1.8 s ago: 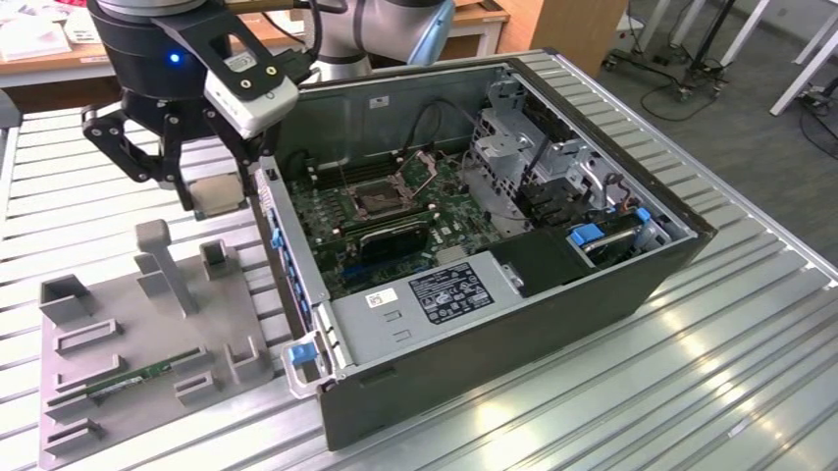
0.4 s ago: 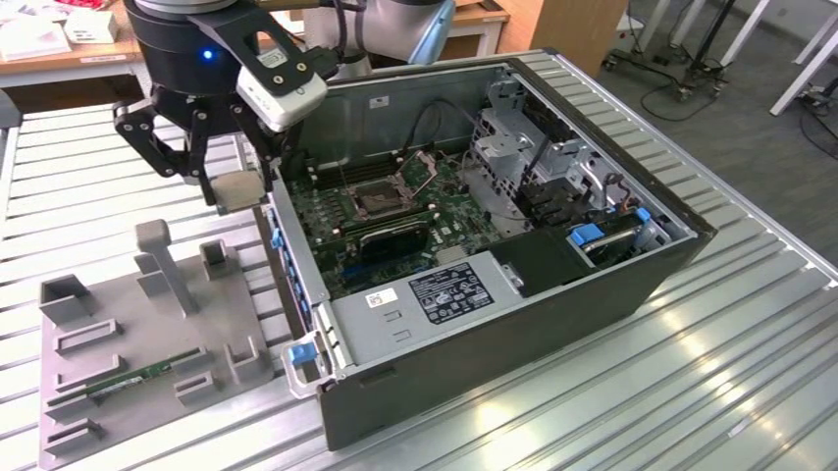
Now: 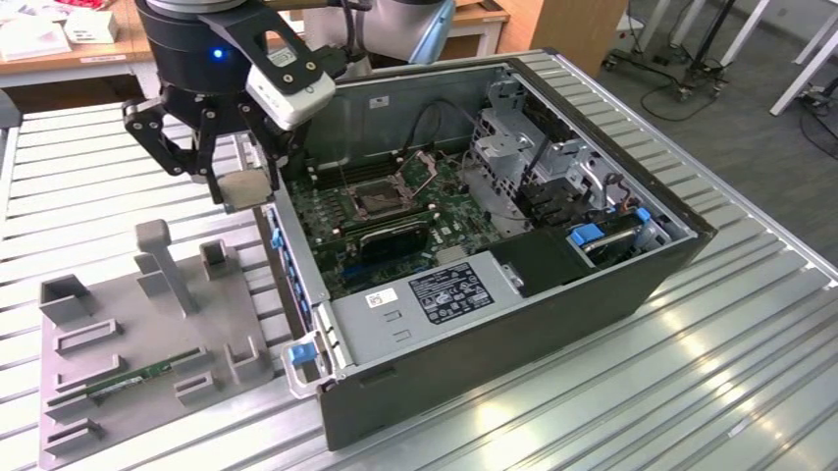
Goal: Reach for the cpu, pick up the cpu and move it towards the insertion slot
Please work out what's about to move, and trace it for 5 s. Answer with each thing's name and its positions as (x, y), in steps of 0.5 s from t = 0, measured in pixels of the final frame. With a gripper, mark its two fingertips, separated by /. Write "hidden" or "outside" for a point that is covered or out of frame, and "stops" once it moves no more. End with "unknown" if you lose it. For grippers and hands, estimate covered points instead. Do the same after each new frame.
square silver CPU: (245, 190) (247, 188) (249, 188) (252, 188) (258, 186) (265, 184) (271, 183) (278, 181) (286, 179) (294, 177) (302, 175)
black two-finger gripper: (219, 201)/(274, 187) (221, 200)/(276, 186) (222, 200)/(277, 186) (226, 199)/(280, 185) (232, 198)/(285, 183) (238, 196)/(292, 182) (246, 194)/(299, 181) (253, 193)/(306, 179) (261, 191)/(313, 178) (269, 189)/(320, 176) (277, 187)/(328, 174)

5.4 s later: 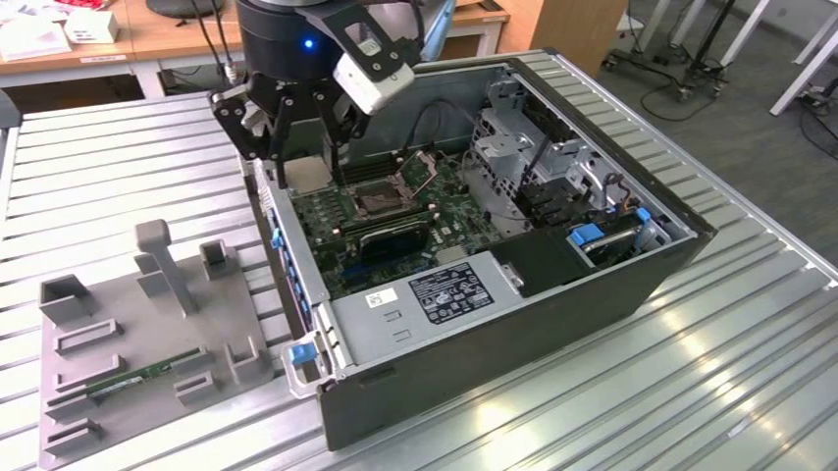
square silver CPU: (308, 174) (310, 174) (311, 173) (314, 172) (322, 170) (330, 169) (333, 169) (333, 169) (335, 168) (339, 167) (346, 166)
black two-finger gripper: (283, 186)/(334, 173) (285, 185)/(336, 172) (287, 185)/(338, 172) (290, 184)/(341, 171) (298, 182)/(348, 169) (307, 181)/(356, 168) (310, 181)/(359, 167) (311, 180)/(359, 167) (312, 180)/(361, 166) (317, 179)/(365, 166) (324, 178)/(371, 165)

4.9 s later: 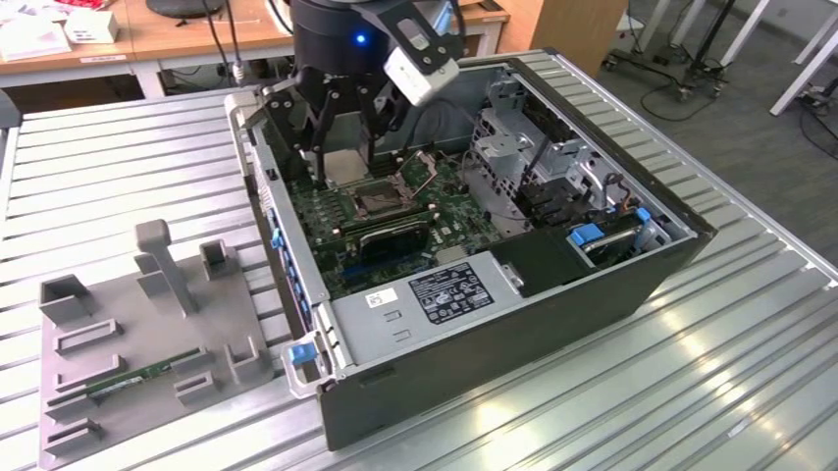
square silver CPU: (344, 166) (353, 165) (362, 163) (370, 160) (375, 159) (377, 159) (379, 159) (382, 159) (385, 158) (390, 157) (394, 156)
black two-finger gripper: (322, 178)/(369, 165) (331, 176)/(378, 163) (340, 174)/(387, 161) (348, 172)/(395, 159) (352, 171)/(399, 158) (355, 170)/(401, 158) (357, 170)/(403, 158) (360, 169)/(406, 157) (362, 169)/(408, 157) (367, 168)/(413, 156) (372, 167)/(418, 155)

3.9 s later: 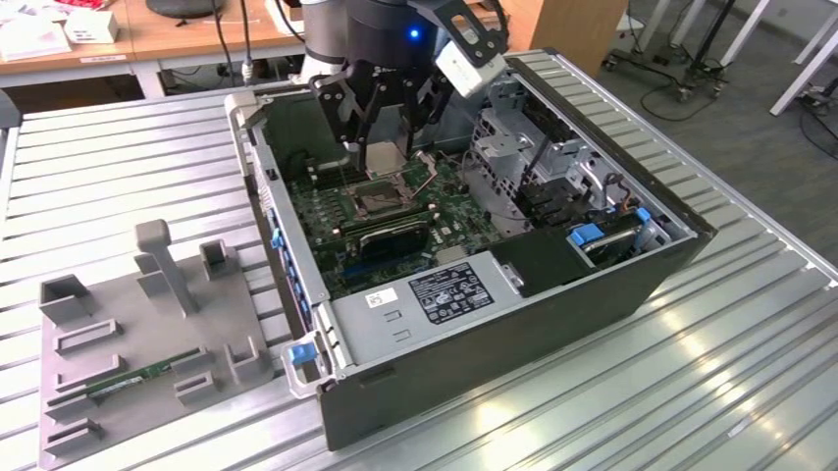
square silver CPU: (384, 158) (389, 157) (393, 156) (398, 155) (403, 154) (408, 153) (412, 152) stops
black two-finger gripper: (361, 169)/(407, 157) (366, 168)/(412, 156) (371, 167)/(417, 155) (376, 166)/(422, 154) (381, 165)/(427, 153) (386, 164)/(431, 152) (391, 163)/(436, 151) stops

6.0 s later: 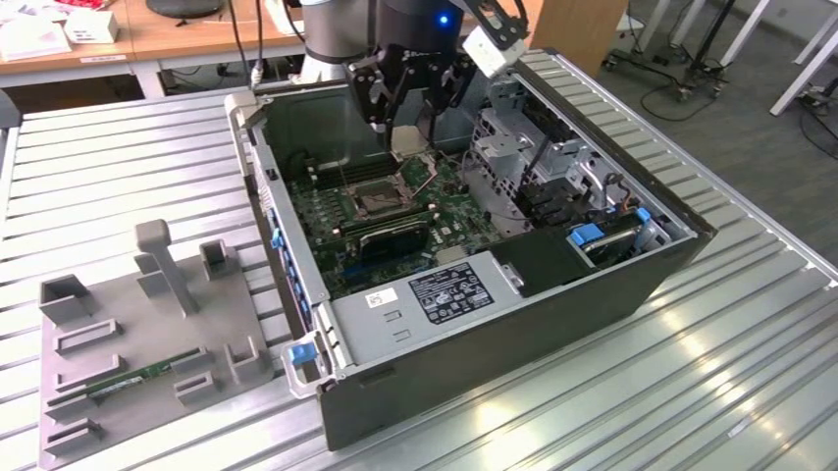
black two-finger gripper: (388, 150)/(431, 140) (385, 147)/(427, 136) (382, 144)/(424, 133) (381, 142)/(422, 132) (380, 141)/(422, 131) (380, 145)/(421, 134) stops

